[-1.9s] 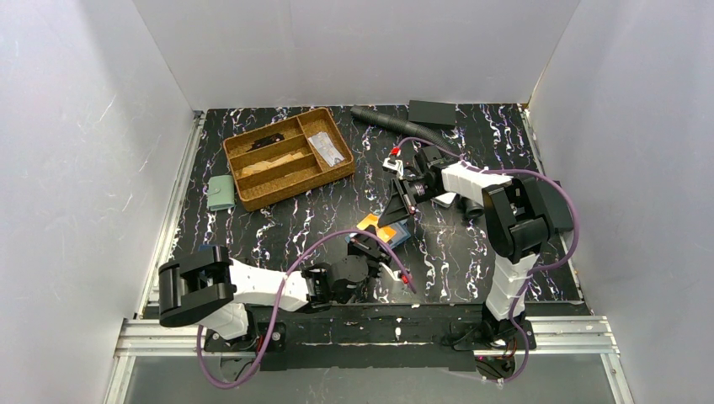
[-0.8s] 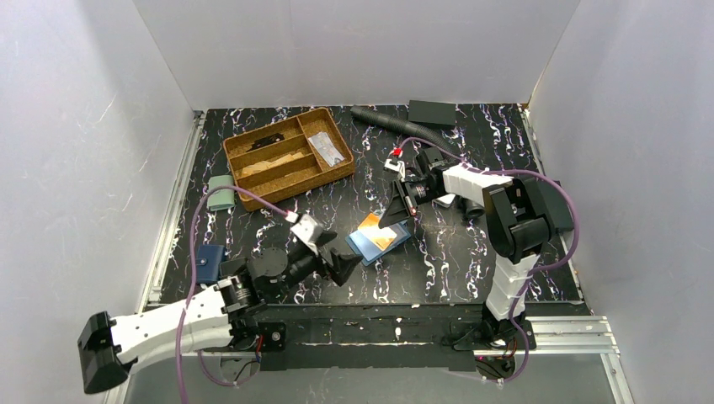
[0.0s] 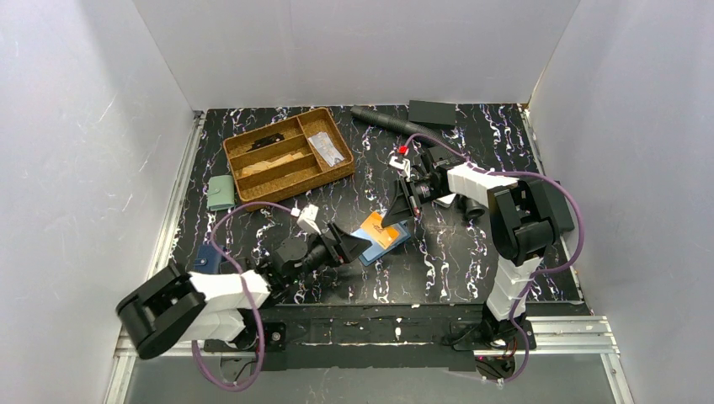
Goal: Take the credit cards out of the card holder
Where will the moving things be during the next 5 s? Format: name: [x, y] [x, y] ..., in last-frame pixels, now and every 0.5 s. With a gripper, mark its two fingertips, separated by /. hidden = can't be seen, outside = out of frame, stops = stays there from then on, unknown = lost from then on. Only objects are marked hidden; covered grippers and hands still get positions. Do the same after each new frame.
orange credit card: [379, 230] [381, 228] [370, 224] [358, 221] [311, 196] hidden hidden hidden [270, 146] [275, 145] [280, 145]
robot's left gripper: [356, 244]/[371, 241] [383, 235]/[389, 232] [384, 231]/[384, 231] [350, 224]/[350, 224] [300, 197]/[301, 198] [284, 182]/[285, 183] [274, 152]/[275, 152] [270, 150]/[270, 150] [268, 151]/[269, 151] [271, 155]/[271, 155] [278, 156]/[278, 156]
robot's right gripper: [381, 224]/[381, 224] [382, 222]/[382, 222] [383, 221]/[383, 221] [389, 220]/[388, 215] [398, 218]/[400, 208] [399, 218]/[402, 206] [402, 217]/[406, 206] [403, 220]/[406, 210] stops

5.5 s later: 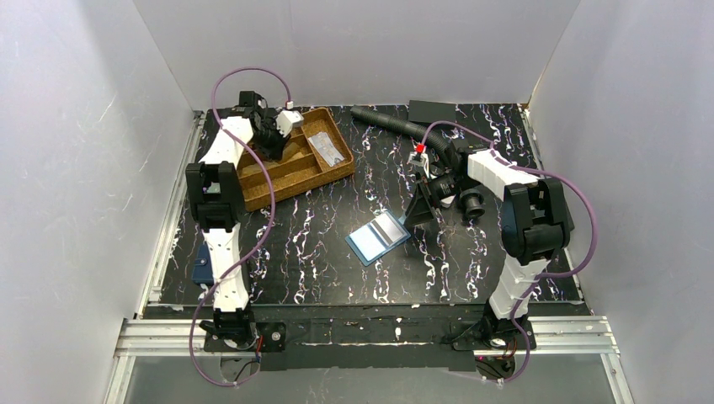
robot's left gripper: [280, 158]/[281, 159] [280, 157]/[282, 159] [283, 153]/[286, 155] [248, 140]/[276, 141] [280, 218]/[295, 209] [274, 239]/[294, 233] [272, 239]/[293, 233] [272, 240]/[293, 234] [266, 223]/[285, 213] stops
robot's right gripper: [404, 224]/[405, 215] [404, 225]/[405, 215] [404, 224]/[405, 214] [416, 220]/[421, 206] [425, 228]/[437, 208] [427, 227]/[440, 206] [441, 214]/[461, 194] [450, 178]/[479, 168] [452, 166]/[482, 160] [452, 155]/[482, 148] [452, 154]/[482, 147]

